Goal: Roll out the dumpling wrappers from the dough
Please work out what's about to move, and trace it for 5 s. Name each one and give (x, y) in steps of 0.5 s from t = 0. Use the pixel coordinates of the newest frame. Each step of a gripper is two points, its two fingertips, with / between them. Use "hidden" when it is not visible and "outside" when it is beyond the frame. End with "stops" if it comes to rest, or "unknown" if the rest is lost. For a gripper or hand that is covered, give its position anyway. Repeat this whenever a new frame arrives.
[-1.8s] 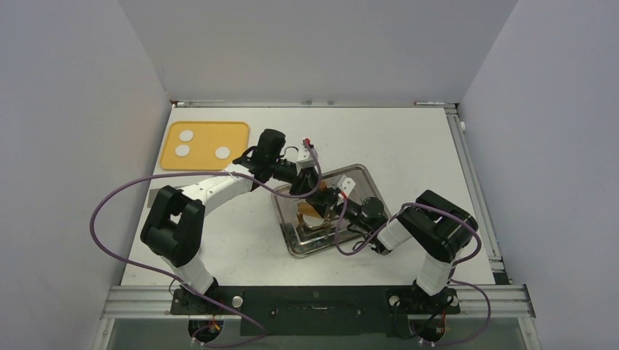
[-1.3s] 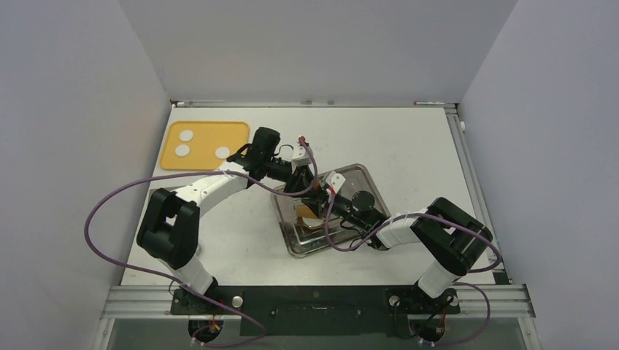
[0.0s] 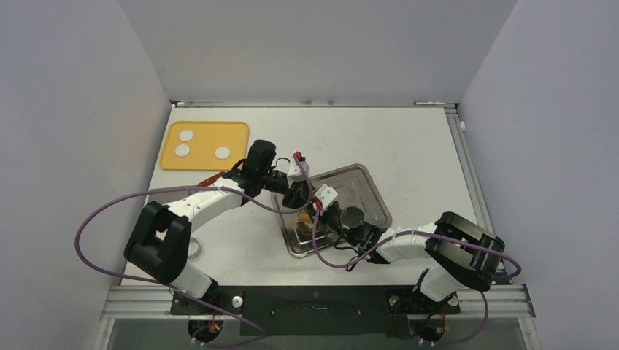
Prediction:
robot's left gripper: (320, 200)/(319, 205) (318, 204)/(317, 210) (315, 208)/(314, 214) (317, 195)/(316, 201) (320, 194)/(319, 200) (317, 209)/(315, 214) (315, 193)/(313, 198) (318, 193)/(317, 199) (315, 204)/(314, 210) (316, 182)/(315, 188) (322, 189)/(321, 193)
robot's right gripper: (303, 207)/(308, 202) (302, 211)/(306, 206) (300, 215)/(304, 211) (299, 202)/(304, 197) (305, 202)/(309, 197) (301, 216)/(306, 212) (299, 198)/(303, 194) (304, 199)/(308, 195) (302, 212)/(306, 208) (304, 190)/(308, 186) (310, 197)/(314, 193)

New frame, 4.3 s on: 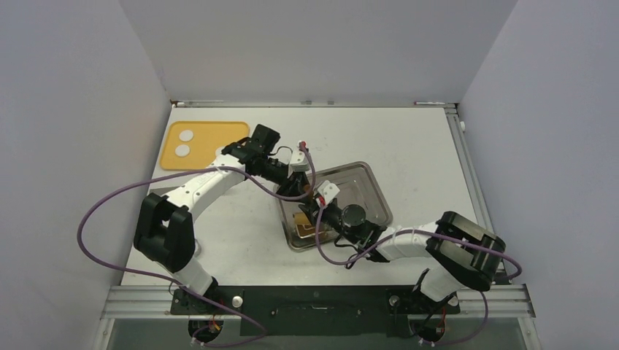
wooden dough roller: (306, 209) (307, 210) (309, 210) (310, 207) (310, 200) (314, 206) (314, 205) (313, 206) (314, 207) (315, 205) (317, 198)
robot's left gripper: (312, 196)/(311, 201) (321, 185)/(320, 190) (318, 197)/(317, 202) (312, 191)/(312, 195) (316, 185)/(316, 189) (318, 195)/(317, 206) (322, 179)/(322, 185) (320, 184)/(320, 191) (322, 185)/(322, 189) (326, 182)/(327, 187) (331, 173)/(332, 177)
robot's right gripper: (300, 204)/(304, 200) (310, 193)/(314, 189) (309, 206)/(313, 203) (303, 200)/(307, 196) (305, 192)/(309, 189) (307, 200)/(310, 197) (308, 199)/(311, 195) (305, 200)/(309, 197) (306, 200)/(309, 197) (308, 197)/(312, 193) (312, 185)/(316, 182)

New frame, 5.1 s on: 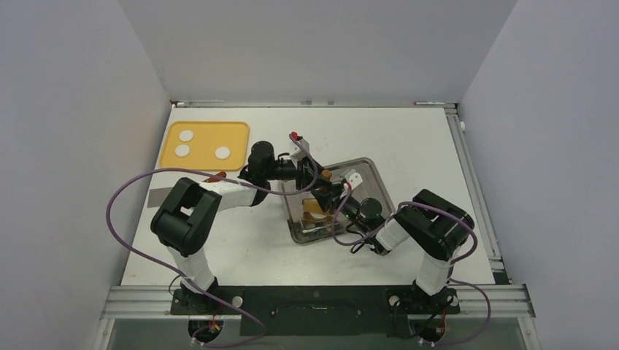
wooden dough roller: (318, 196) (318, 202) (317, 187) (318, 192) (318, 195) (317, 189) (316, 183) (319, 188) (319, 194) stops
robot's left gripper: (331, 178)/(331, 183) (328, 184)/(329, 189) (330, 168)/(331, 173) (329, 177)/(330, 182) (328, 179)/(329, 184) (327, 183)/(327, 188) (324, 165)/(324, 170) (328, 171)/(328, 176) (328, 176)/(328, 181) stops
robot's right gripper: (313, 190)/(317, 187) (312, 199)/(316, 196) (312, 181)/(316, 178) (314, 189)/(318, 186) (313, 192)/(317, 189) (312, 197)/(316, 194) (309, 178)/(313, 175) (314, 183)/(318, 180) (315, 189)/(319, 186) stops

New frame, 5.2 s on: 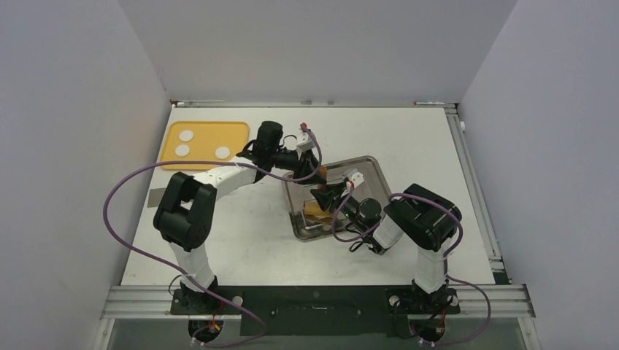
wooden dough roller: (318, 197) (319, 204) (318, 196) (316, 186) (322, 191) (321, 193) (321, 196) (321, 197) (322, 198) (320, 208) (325, 208)
robot's left gripper: (325, 178)/(325, 182) (323, 181)/(324, 186) (317, 183)/(318, 188) (321, 166)/(322, 171) (329, 173)/(329, 178) (329, 174)/(329, 179) (327, 175)/(328, 180) (327, 177)/(328, 182) (326, 182)/(326, 187) (313, 209)/(313, 209) (309, 176)/(309, 183)
robot's right gripper: (314, 193)/(318, 190) (314, 201)/(317, 198) (311, 200)/(315, 197) (310, 179)/(314, 176) (317, 186)/(321, 184) (316, 190)/(320, 187) (315, 194)/(319, 192) (315, 195)/(319, 193) (316, 196)/(320, 194) (315, 204)/(319, 203) (318, 204)/(322, 201)

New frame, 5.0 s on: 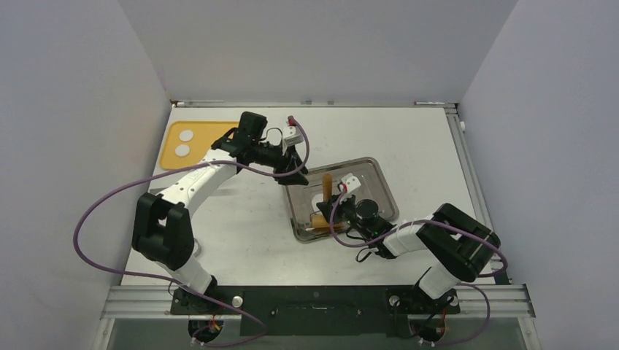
wooden dough roller: (326, 208) (319, 198) (314, 191) (312, 187) (314, 186) (319, 188) (321, 190) (316, 194) (312, 193) (311, 188) (314, 188)
robot's left gripper: (308, 174)/(309, 182) (313, 172)/(312, 184) (323, 165)/(323, 176) (327, 167)/(327, 179) (329, 170)/(330, 174) (336, 174)/(336, 178) (336, 175)/(336, 179) (330, 180)/(331, 184) (326, 183)/(327, 188) (324, 178)/(325, 183) (326, 172)/(327, 176)
robot's right gripper: (317, 204)/(322, 201) (309, 191)/(313, 187) (303, 186)/(307, 182) (301, 185)/(305, 181) (304, 179)/(308, 175) (314, 183)/(324, 175) (316, 184)/(327, 176) (310, 190)/(314, 186) (308, 189)/(312, 185) (306, 184)/(311, 180) (312, 177)/(317, 173)

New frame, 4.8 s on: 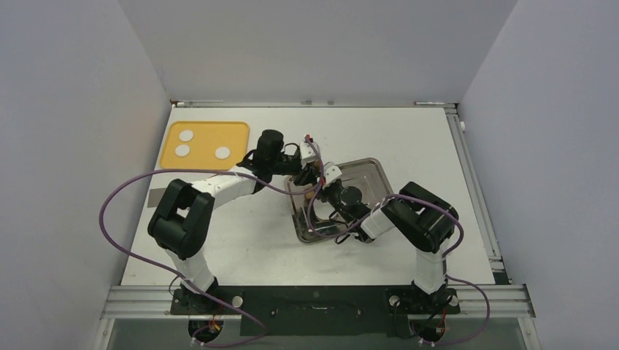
metal tray: (343, 201) (343, 201) (343, 201) (343, 202) (343, 202) (345, 202) (348, 195) (348, 186) stops
wooden dough roller: (312, 184) (318, 197) (318, 193) (317, 189) (314, 187) (312, 195) (316, 204) (320, 195) (321, 197) (321, 202) (318, 196)
robot's left gripper: (325, 172)/(326, 177) (331, 185)/(331, 191) (336, 184)/(336, 190) (333, 179)/(334, 185) (327, 175)/(328, 180) (322, 190)/(322, 195) (329, 194)/(329, 199) (334, 182)/(334, 187) (333, 187)/(333, 192) (336, 194)/(336, 199) (327, 183)/(327, 188)
robot's right gripper: (309, 178)/(314, 175) (317, 189)/(322, 186) (318, 188)/(323, 185) (316, 186)/(322, 183) (313, 178)/(318, 175) (309, 193)/(314, 189) (315, 196)/(320, 192) (318, 184)/(323, 181) (318, 190)/(324, 187) (320, 197)/(325, 194) (312, 187)/(318, 184)

